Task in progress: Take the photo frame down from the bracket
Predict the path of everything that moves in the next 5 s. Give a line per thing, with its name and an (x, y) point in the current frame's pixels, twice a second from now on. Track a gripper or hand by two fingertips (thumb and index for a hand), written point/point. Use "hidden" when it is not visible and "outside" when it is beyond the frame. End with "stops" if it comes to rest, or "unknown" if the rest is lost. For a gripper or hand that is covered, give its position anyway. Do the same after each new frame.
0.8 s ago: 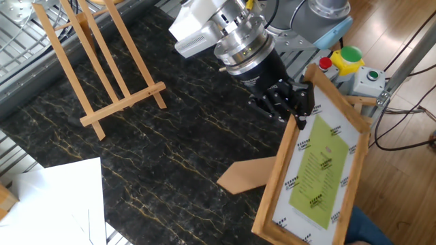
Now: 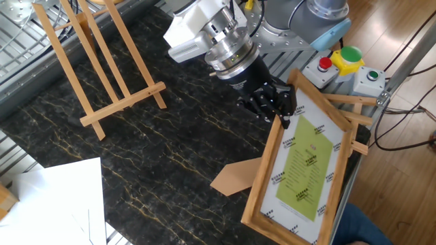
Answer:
wooden photo frame: (305, 168) (302, 167) (300, 166) (299, 165) (301, 162) (301, 165) (293, 164) (290, 163) (293, 165) (296, 180) (297, 184)
gripper: (287, 125)/(287, 125) (278, 125)/(278, 125) (274, 125)/(273, 125) (279, 124)/(278, 124) (288, 122)/(288, 122) (273, 128)/(273, 128) (258, 130)/(255, 130) (259, 129)/(247, 129) (279, 121)/(247, 124) (288, 118)/(253, 121) (284, 114)/(250, 118)

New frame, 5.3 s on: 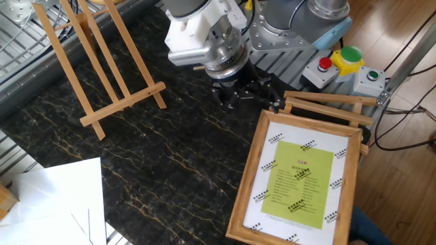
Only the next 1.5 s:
wooden photo frame: (297, 184) (297, 184) (300, 188) (304, 194)
human hand: outside (352, 238)/(350, 228) (352, 232)/(354, 222) (352, 226)/(358, 214)
gripper: (279, 111)/(245, 113) (268, 111)/(252, 109) (253, 114)/(253, 114) (241, 110)/(240, 110)

